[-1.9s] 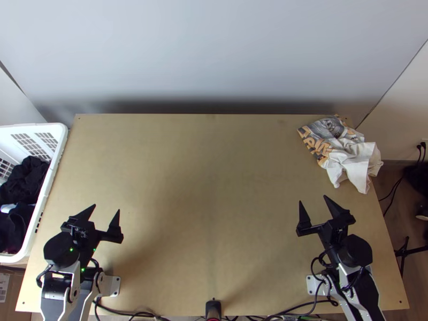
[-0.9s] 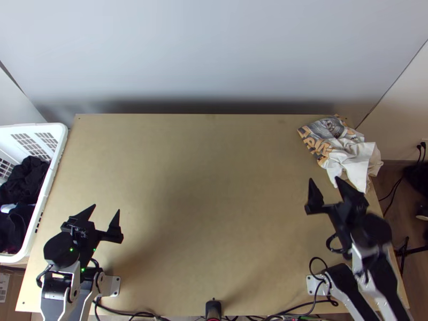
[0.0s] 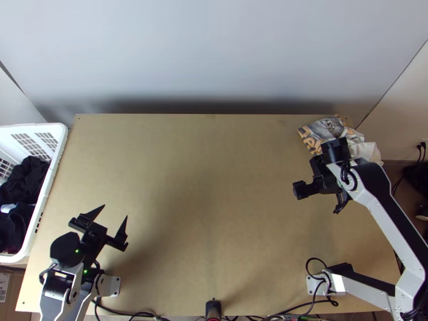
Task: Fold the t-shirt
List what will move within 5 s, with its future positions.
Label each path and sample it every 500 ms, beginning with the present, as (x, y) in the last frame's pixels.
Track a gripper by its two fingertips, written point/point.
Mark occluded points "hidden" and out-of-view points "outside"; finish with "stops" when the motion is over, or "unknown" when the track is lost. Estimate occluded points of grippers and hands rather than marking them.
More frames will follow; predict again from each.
black printed t-shirt: (13, 227) (13, 227) (13, 227) (13, 227) (13, 227) (13, 227) (13, 227) (13, 223) (13, 207) (25, 175) (81, 183)
robot's left gripper: (106, 206)/(129, 218) (92, 205)/(115, 216) (33, 180)/(64, 177) outside/(12, 160) outside/(20, 204) (5, 226)/(25, 212) (13, 221)/(20, 216) (15, 207)/(15, 207) outside (5, 101)/(5, 101) (125, 120)/(125, 120)
robot's right gripper: (295, 190)/(320, 183) (301, 180)/(325, 167) (296, 181)/(319, 167) (299, 185)/(323, 172) (303, 190)/(327, 178) (306, 196)/(330, 185) (308, 203)/(332, 193) (310, 206)/(335, 196) (312, 202)/(338, 192) (325, 183)/(355, 172) (327, 189)/(357, 180)

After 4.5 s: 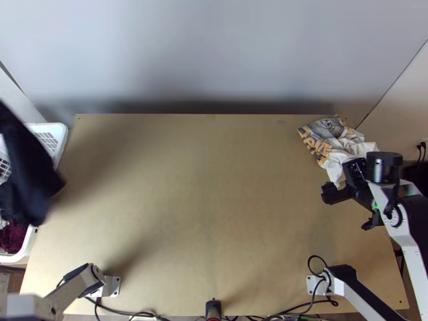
black printed t-shirt: (25, 175) (81, 183) (137, 191) (164, 198) (172, 206) (175, 209) (175, 209) (175, 209) (175, 208) (174, 202) (185, 197)
robot's left gripper: (5, 101)/(5, 101) (125, 120)/(125, 120) (204, 159)/(204, 159) (245, 157)/(257, 168) (165, 153)/(184, 167) (121, 201)/(141, 215) (101, 217)/(121, 227) (106, 221)/(125, 230) (122, 207)/(122, 207) (154, 159)/(154, 159) (215, 127)/(215, 127)
robot's right gripper: (325, 183)/(355, 172) (327, 189)/(357, 180) (330, 191)/(361, 182) (332, 191)/(363, 183) (323, 186)/(352, 177) (311, 187)/(338, 175) (304, 186)/(331, 174) (302, 188)/(328, 174) (297, 187)/(322, 173) (277, 170)/(300, 153) (271, 161)/(295, 143)

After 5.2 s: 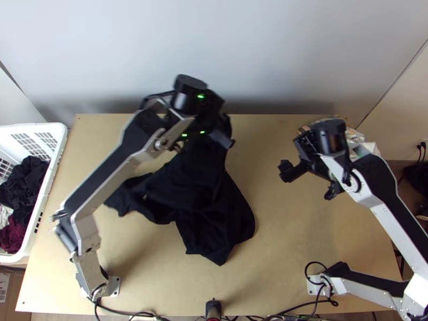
black printed t-shirt: (193, 196) (205, 190) (204, 193) (204, 193) (204, 193) (204, 193) (204, 192) (204, 191) (205, 191) (208, 176) (216, 153)
robot's left gripper: (230, 119)/(230, 119) (259, 111)/(268, 120) (235, 144)/(253, 164) (164, 152)/(186, 166) (138, 172)/(160, 183) (145, 193)/(165, 205) (160, 223)/(177, 236) (174, 229)/(189, 243) (184, 231)/(185, 232) (170, 197)/(170, 197) (130, 144)/(130, 144)
robot's right gripper: (280, 161)/(305, 145) (292, 168)/(318, 153) (291, 168)/(316, 154) (260, 162)/(281, 148) (240, 164)/(257, 151) (242, 158)/(242, 157) (243, 152)/(244, 152) (246, 148)/(246, 148) (256, 143)/(256, 143) (273, 131)/(273, 131) (309, 104)/(309, 104)

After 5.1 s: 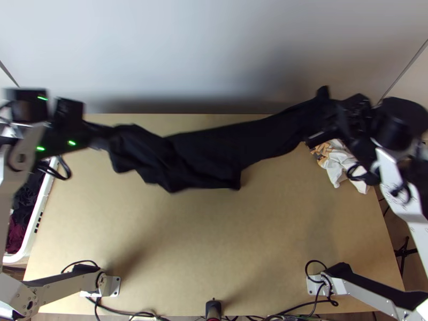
black printed t-shirt: (218, 148) (218, 141) (219, 155) (216, 167) (216, 171) (217, 172) (217, 171) (218, 170) (222, 167) (236, 161) (233, 151)
robot's left gripper: (120, 132)/(120, 132) (73, 86)/(73, 86) (97, 119)/(97, 119) (133, 129)/(133, 129) (161, 149)/(179, 160) (197, 185)/(210, 203) (218, 194)/(228, 214) (222, 198)/(230, 215) (224, 190)/(224, 190) (194, 142)/(194, 142) (129, 104)/(129, 104)
robot's right gripper: (321, 98)/(321, 98) (383, 76)/(384, 75) (372, 99)/(373, 99) (318, 136)/(319, 136) (307, 142)/(307, 142) (304, 145)/(305, 145) (310, 144)/(311, 144) (315, 143)/(315, 143) (319, 137)/(319, 137) (330, 124)/(330, 124) (365, 103)/(366, 103)

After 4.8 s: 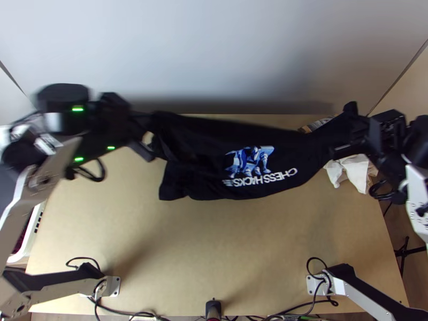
black printed t-shirt: (243, 156) (219, 144) (198, 160) (197, 167) (196, 163) (197, 160) (196, 158) (199, 165) (201, 172) (203, 175) (203, 175)
robot's left gripper: (157, 117)/(157, 117) (83, 94)/(83, 94) (8, 94)/(8, 94) (7, 102)/(7, 102) (65, 105)/(65, 105) (110, 102)/(110, 102) (122, 98)/(122, 98) (123, 106)/(141, 110) (114, 125)/(137, 132) (120, 141)/(141, 148) (99, 188)/(119, 199)
robot's right gripper: (348, 113)/(349, 113) (397, 84)/(397, 83) (405, 107)/(406, 107) (403, 135)/(404, 134) (330, 109)/(330, 109) (288, 95)/(289, 94) (274, 93)/(274, 93) (260, 100)/(277, 94) (264, 111)/(286, 102) (255, 116)/(275, 107) (259, 114)/(280, 106)

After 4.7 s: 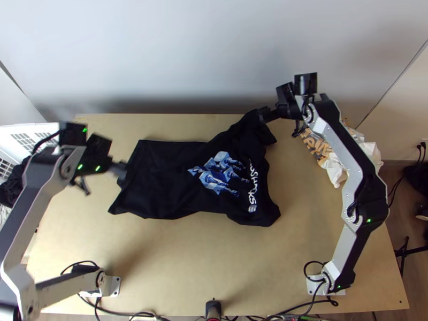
black printed t-shirt: (203, 175) (203, 175) (203, 175) (203, 175) (204, 174) (203, 171) (202, 168) (202, 167) (202, 167) (202, 170) (201, 183)
robot's left gripper: (110, 162)/(131, 171) (99, 195)/(119, 205) (105, 201)/(123, 209) (120, 207)/(120, 207) (118, 190)/(118, 190) (114, 157)/(114, 157) (110, 142)/(110, 142) (110, 139)/(110, 139) (107, 147)/(107, 147) (93, 147)/(93, 147) (91, 155)/(91, 155)
robot's right gripper: (256, 111)/(276, 103) (259, 134)/(280, 122) (262, 165)/(282, 151) (259, 197)/(276, 180) (249, 217)/(264, 197) (237, 237)/(248, 214) (230, 230)/(239, 211) (241, 206)/(243, 202) (247, 194)/(247, 193) (260, 191)/(260, 190) (274, 206)/(274, 206)

